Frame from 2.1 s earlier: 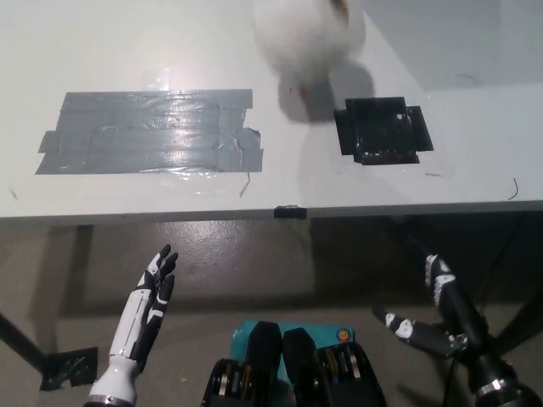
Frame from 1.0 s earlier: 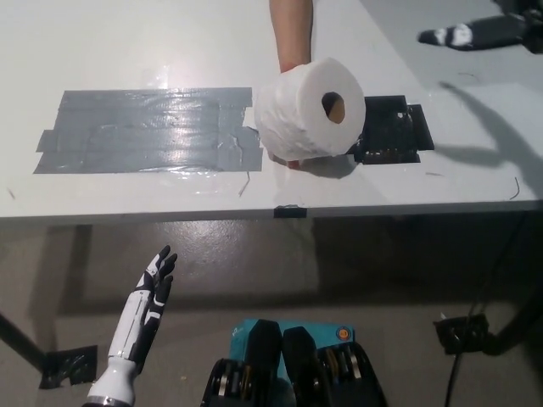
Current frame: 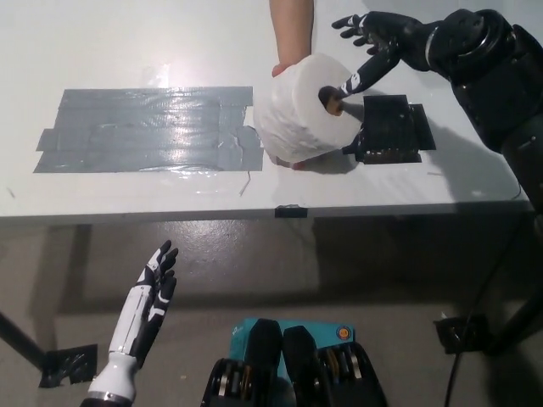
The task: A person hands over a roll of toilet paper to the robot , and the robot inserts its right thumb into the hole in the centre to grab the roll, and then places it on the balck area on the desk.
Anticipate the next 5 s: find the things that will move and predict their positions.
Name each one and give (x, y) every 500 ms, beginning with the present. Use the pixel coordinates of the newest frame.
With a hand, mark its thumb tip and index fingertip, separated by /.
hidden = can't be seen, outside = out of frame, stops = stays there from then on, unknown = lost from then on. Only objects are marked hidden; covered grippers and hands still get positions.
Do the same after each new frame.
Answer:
white toilet paper roll: (309, 108) (309, 108) (310, 108) (313, 107) (319, 107) (321, 104) (326, 99) (331, 79) (353, 54) (386, 30) (414, 22)
left robot hand: (173, 277)/(170, 241) (173, 273)/(170, 236) (173, 272)/(171, 235) (174, 272)/(171, 235) (174, 272)/(171, 234) (174, 270)/(171, 232) (173, 267)/(171, 228) (171, 261)/(171, 224) stops
right robot hand: (327, 98)/(332, 25) (342, 102)/(339, 30) (336, 103)/(330, 27) (332, 101)/(326, 31) (338, 103)/(330, 36) (335, 100)/(320, 36) (337, 95)/(324, 44) (348, 79)/(351, 38) (373, 63)/(379, 31) (404, 52)/(403, 30) (430, 37)/(433, 20)
human hand: (273, 73)/(276, 159) (273, 73)/(276, 159) (275, 72)/(277, 159) (277, 72)/(280, 159) (281, 74)/(284, 158) (283, 74)/(286, 157) (283, 71)/(288, 152) (273, 64)/(289, 149) (262, 52)/(278, 125) (255, 37)/(259, 83) outside

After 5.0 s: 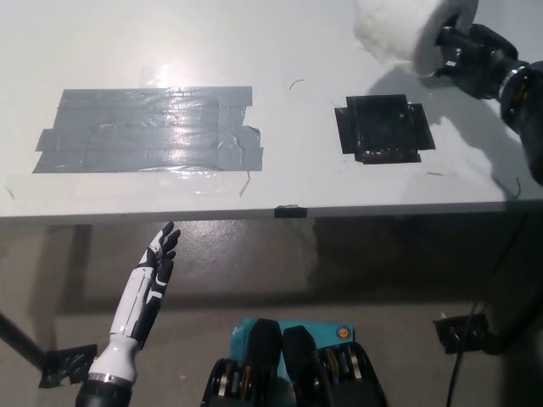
white toilet paper roll: (414, 22) (417, 86) (408, 104) (393, 106) (378, 103) stops
left robot hand: (170, 259)/(171, 222) (174, 261)/(170, 222) (169, 259)/(170, 222) (170, 259)/(171, 221) (172, 257)/(173, 219) (174, 246)/(175, 208) (176, 231)/(177, 193) (180, 215)/(180, 178) (183, 200)/(184, 162) (181, 211)/(182, 174) (178, 242)/(179, 206)
right robot hand: (430, 37)/(433, 20) (434, 89)/(444, 62) (423, 103)/(435, 69) (411, 96)/(417, 56) (399, 58)/(405, 22) (395, 14)/(408, 0) (400, 51)/(411, 0) (394, 139)/(408, 41) (377, 232)/(400, 109) (374, 257)/(413, 158) (380, 286)/(423, 200)

